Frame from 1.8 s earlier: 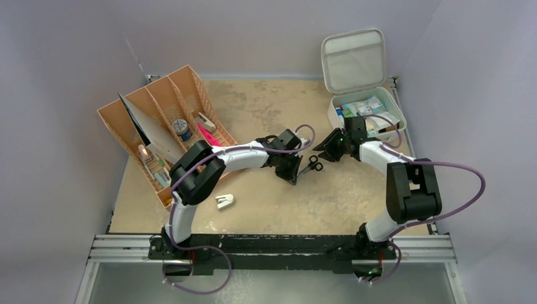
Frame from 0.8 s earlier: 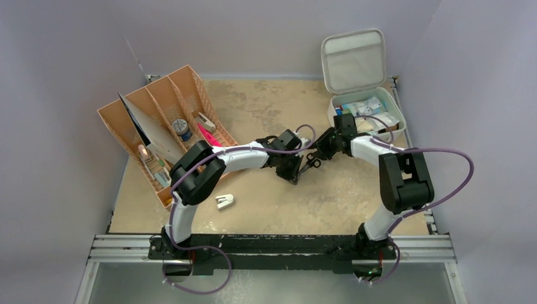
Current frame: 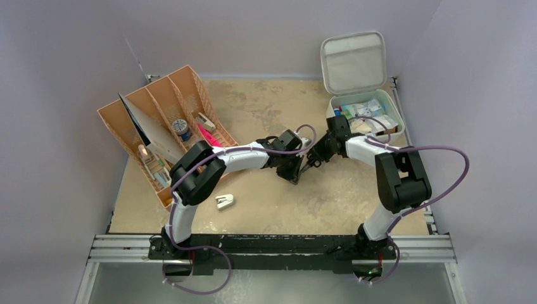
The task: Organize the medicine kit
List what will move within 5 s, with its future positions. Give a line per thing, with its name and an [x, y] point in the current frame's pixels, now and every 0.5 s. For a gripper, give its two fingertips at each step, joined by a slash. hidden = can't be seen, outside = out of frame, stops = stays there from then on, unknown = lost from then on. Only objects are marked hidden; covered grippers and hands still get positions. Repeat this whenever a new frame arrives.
black-handled scissors: [310, 164] [312, 163] [316, 162] [339, 135] [357, 122] [363, 120] stops
robot's left gripper: [297, 182]/[297, 183] [296, 183]/[297, 184] [288, 164]/[303, 172] [268, 155]/[287, 168] [252, 161]/[271, 177] [250, 160]/[268, 176] [249, 159]/[267, 175] [249, 159]/[268, 175] [250, 159]/[268, 175] [250, 158]/[269, 174] [247, 155]/[266, 171]
robot's right gripper: [307, 154]/[309, 156] [311, 152]/[311, 152] [318, 147]/[318, 147] [347, 116]/[347, 116] [372, 103]/[372, 103] [375, 107]/[375, 107] [374, 108]/[376, 112] [383, 109]/[384, 111] [381, 125]/[382, 126] [382, 123]/[386, 127] [375, 131]/[380, 139]

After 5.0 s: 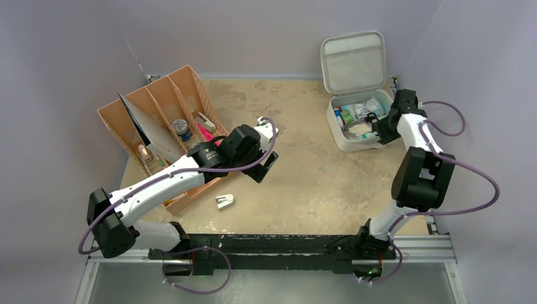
black-handled scissors: [364, 121] [364, 121] [351, 128] [335, 139] [325, 147] stops
light grey medicine kit case: [359, 91] [359, 91] [334, 106] [314, 127] [302, 141] [302, 141] [302, 141] [302, 141] [302, 140] [301, 139] [301, 135]
robot's left gripper: [247, 155]/[266, 171] [246, 156]/[265, 172] [250, 151]/[270, 164] [242, 128]/[262, 134] [250, 136]/[269, 142] [243, 126]/[263, 131] [220, 113]/[242, 113] [211, 116]/[233, 113] [213, 117]/[234, 115] [217, 121]/[236, 118] [224, 125]/[242, 121]
robot's right gripper: [375, 132]/[379, 140] [370, 136]/[373, 141] [368, 145]/[368, 145] [350, 155]/[350, 155] [345, 154]/[353, 159] [324, 138]/[335, 140] [280, 140]/[287, 130] [266, 158]/[264, 141] [268, 153]/[263, 139] [263, 144]/[262, 137] [262, 138]/[263, 132]

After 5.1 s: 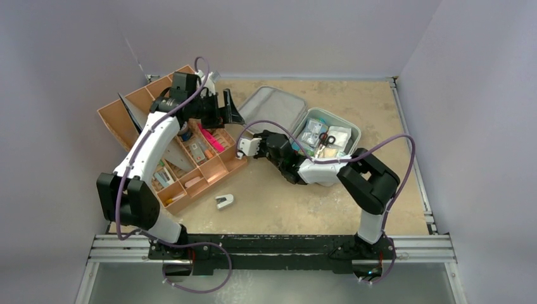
light grey medicine kit case: [300, 134] [300, 133] [301, 132] [301, 130] [303, 129] [308, 129] [317, 135] [322, 144] stops
robot's left gripper: [226, 125]/[244, 121] [228, 123]/[246, 119] [234, 113]/[250, 109] [242, 107]/[253, 103] [246, 103]/[256, 99] [262, 104]/[270, 102] [286, 116]/[294, 115] [284, 116]/[293, 116] [268, 121]/[284, 125] [261, 124]/[275, 131] [269, 132]/[274, 142]
robot's right gripper: [262, 136]/[264, 130] [263, 134]/[266, 129] [264, 134]/[267, 128] [263, 135]/[267, 127] [260, 144]/[276, 123] [283, 130]/[308, 113] [301, 126]/[330, 116] [302, 127]/[330, 119] [298, 137]/[326, 129] [327, 141]/[346, 144] [342, 155]/[354, 162]

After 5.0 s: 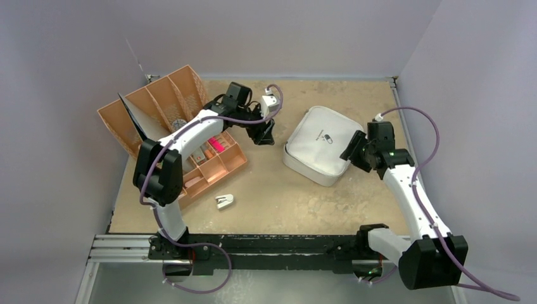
light grey medicine kit case: [323, 146] [323, 146] [324, 146] [328, 144] [328, 144] [327, 143] [326, 141] [324, 138] [320, 133] stops
robot's left gripper: [270, 132]/[275, 142] [281, 139]/[281, 153] [287, 136]/[285, 152] [289, 142]/[288, 148] [287, 144]/[286, 145] [285, 145]/[285, 146] [283, 148]/[283, 150] [287, 144]/[287, 148] [291, 149]/[290, 154] [298, 152]/[298, 157] [290, 120]/[294, 125]
robot's right gripper: [342, 156]/[353, 162] [337, 159]/[348, 166] [338, 162]/[349, 169] [338, 165]/[349, 172] [340, 167]/[352, 175] [337, 163]/[349, 171] [336, 159]/[348, 163] [335, 155]/[348, 160] [334, 154]/[347, 159] [326, 147]/[338, 150] [329, 139]/[346, 145]

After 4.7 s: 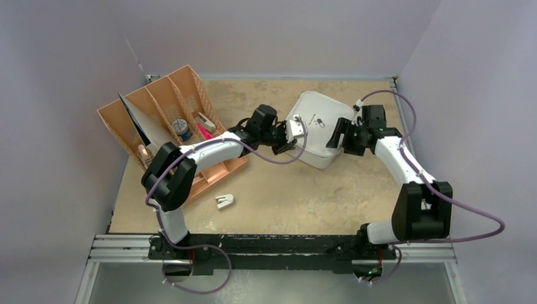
robot's left gripper: [294, 143]/[295, 147] [281, 112]/[286, 116] [283, 124]/[288, 127] [285, 127]/[286, 128] [285, 138]/[285, 138] [294, 148]/[294, 148] [291, 143]/[295, 145] [277, 128]/[288, 131] [278, 135]/[287, 138] [287, 139]/[290, 139] [286, 135]/[291, 135]
robot's right gripper: [327, 145]/[343, 151] [329, 138]/[346, 145] [325, 155]/[340, 164] [325, 156]/[338, 165] [325, 157]/[336, 163] [332, 148]/[344, 153] [333, 143]/[344, 148] [326, 151]/[338, 158] [321, 151]/[331, 159] [329, 140]/[338, 144] [330, 132]/[343, 138]

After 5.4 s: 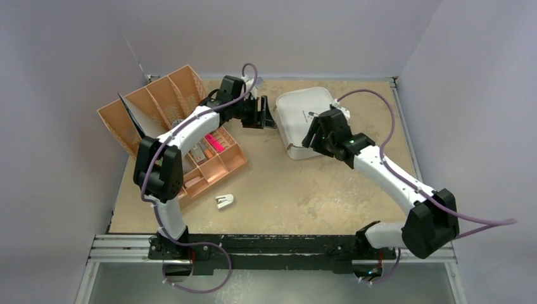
robot's left gripper: [265, 126]/[276, 126] [247, 124]/[266, 125] [230, 127]/[250, 124] [231, 126]/[249, 124] [244, 128]/[257, 124] [267, 133]/[280, 128] [275, 134]/[288, 129] [281, 135]/[292, 130] [288, 131]/[289, 131] [288, 132]/[289, 132] [290, 136]/[291, 136]
robot's right gripper: [304, 141]/[319, 147] [289, 142]/[304, 148] [286, 141]/[300, 148] [294, 146]/[297, 147] [296, 150]/[296, 150] [290, 149]/[290, 149] [291, 149]/[291, 149] [290, 149]/[290, 149] [293, 150]/[293, 150] [295, 150]/[295, 150] [303, 155]/[303, 155]

